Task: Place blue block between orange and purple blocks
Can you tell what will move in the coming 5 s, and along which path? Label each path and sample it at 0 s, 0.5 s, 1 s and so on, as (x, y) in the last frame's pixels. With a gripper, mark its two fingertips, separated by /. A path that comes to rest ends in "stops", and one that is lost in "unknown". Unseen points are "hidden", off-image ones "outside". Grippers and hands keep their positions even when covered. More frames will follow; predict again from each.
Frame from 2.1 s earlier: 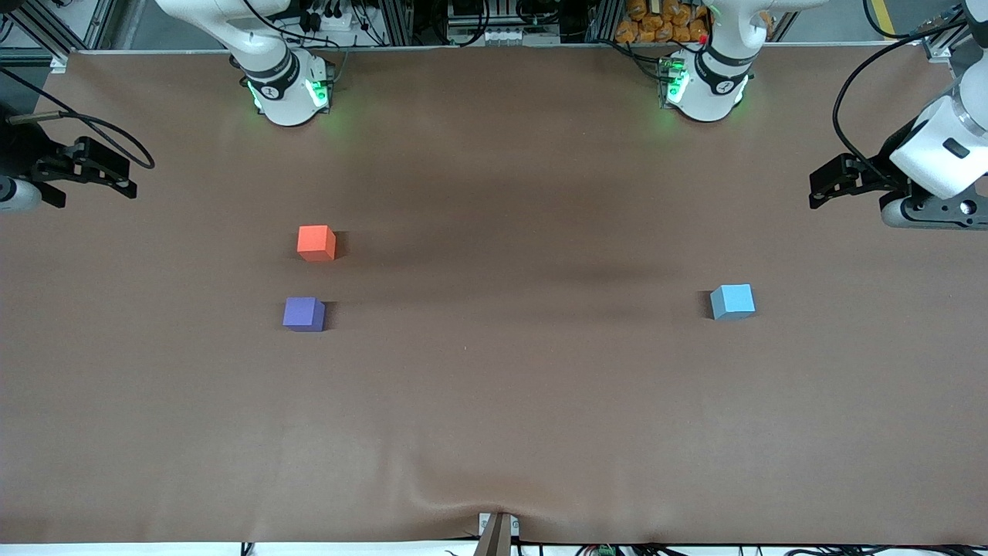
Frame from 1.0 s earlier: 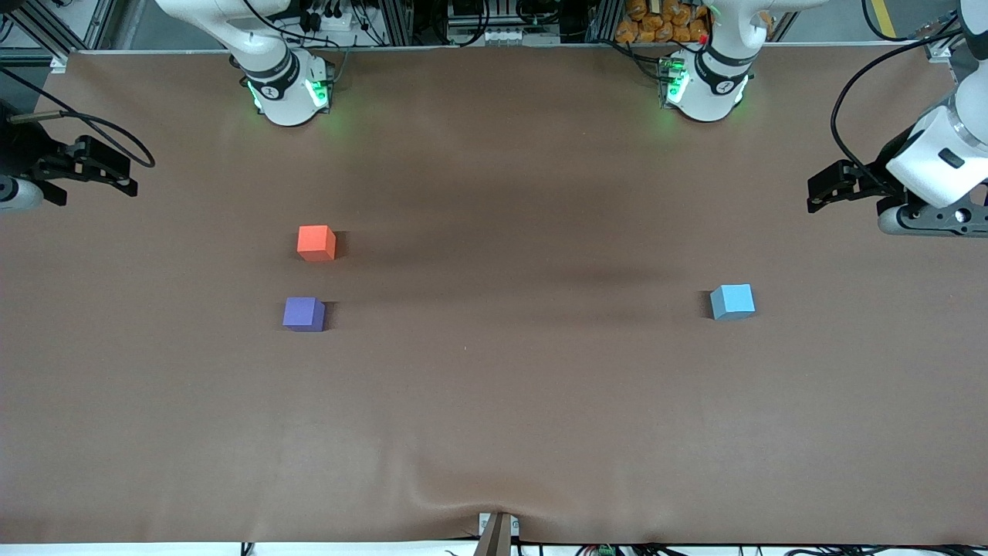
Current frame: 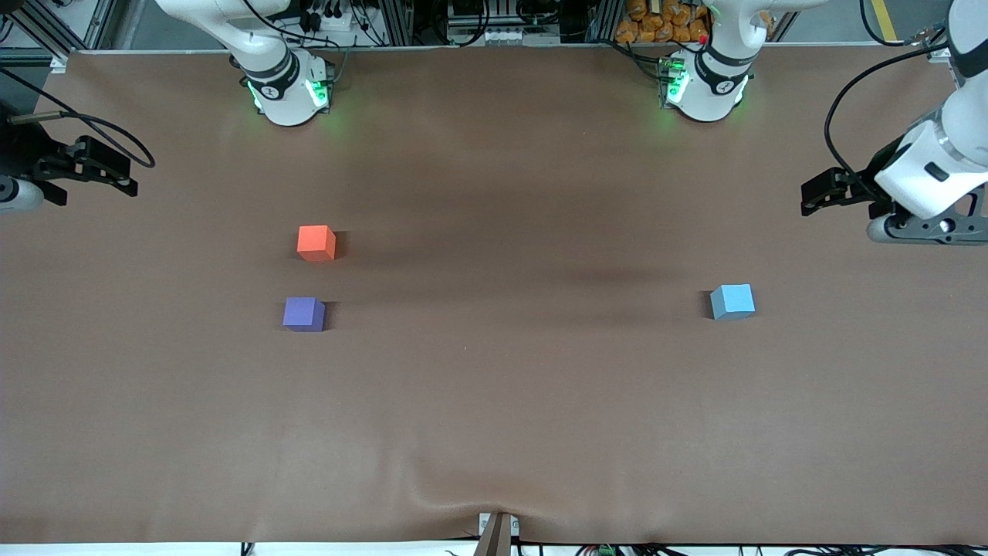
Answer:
light blue block: (733, 301) (733, 301) (733, 301) (733, 301) (733, 301) (733, 301) (730, 303) hidden hidden (459, 269) (458, 270)
robot's left gripper: (805, 211)/(867, 213) (785, 233)/(842, 235) (759, 259)/(811, 261) (737, 290)/(784, 290) (714, 303)/(755, 304) (710, 301)/(751, 302) (716, 302)/(742, 302) (659, 300)/(685, 297) (532, 264)/(557, 261) (453, 257)/(477, 255) (436, 257)/(467, 256)

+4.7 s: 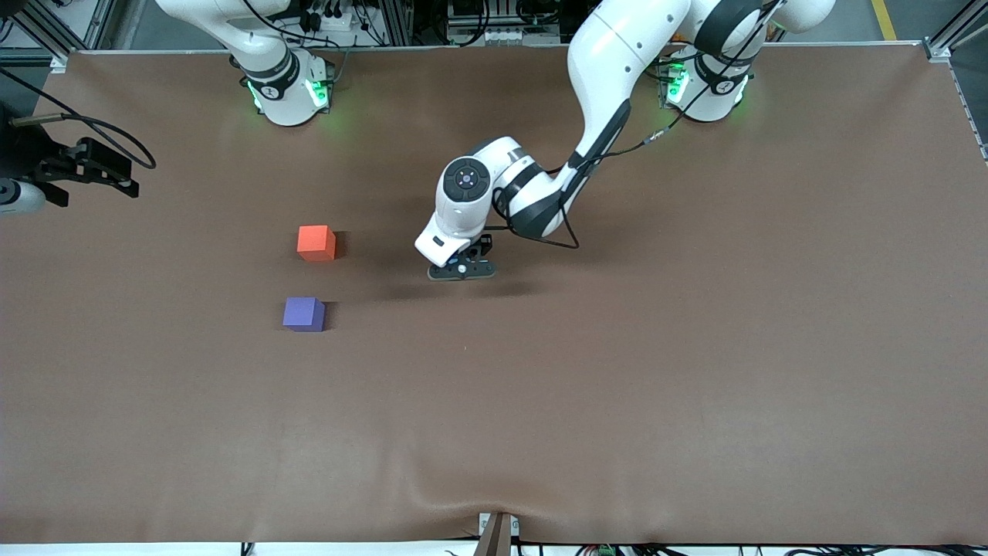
light blue block: (459, 269) (457, 272) (457, 272) (457, 272) (457, 272) (457, 272) (457, 272) (445, 272) (385, 271) (325, 270) (310, 274)
robot's left gripper: (441, 256)/(465, 255) (426, 257)/(466, 255) (464, 277)/(512, 268) (610, 313)/(661, 295) (744, 282)/(797, 273) (832, 236)/(890, 230) (805, 201)/(869, 202) (810, 185)/(874, 188) (814, 191)/(881, 195) (813, 191)/(879, 195) (807, 197)/(872, 200)
robot's right gripper: (70, 200)/(135, 191) (71, 200)/(135, 192) (102, 221)/(162, 211) (276, 241)/(329, 235) (403, 269)/(448, 260) (432, 269)/(473, 260) (443, 269)/(480, 262) (432, 268)/(457, 264) (337, 262)/(362, 263) (310, 263)/(333, 264) (291, 268)/(314, 270)

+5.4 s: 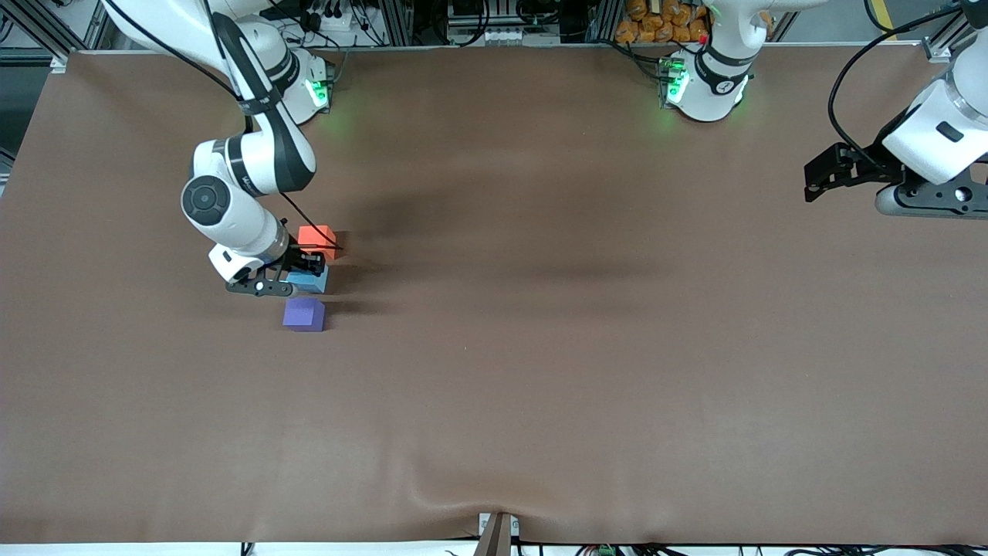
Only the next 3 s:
robot's right gripper: (294, 271)/(317, 272) (294, 276)/(316, 277) (292, 275)/(321, 276) (271, 272)/(314, 273) (177, 256)/(232, 259) (40, 210)/(100, 210) (15, 172)/(83, 173)

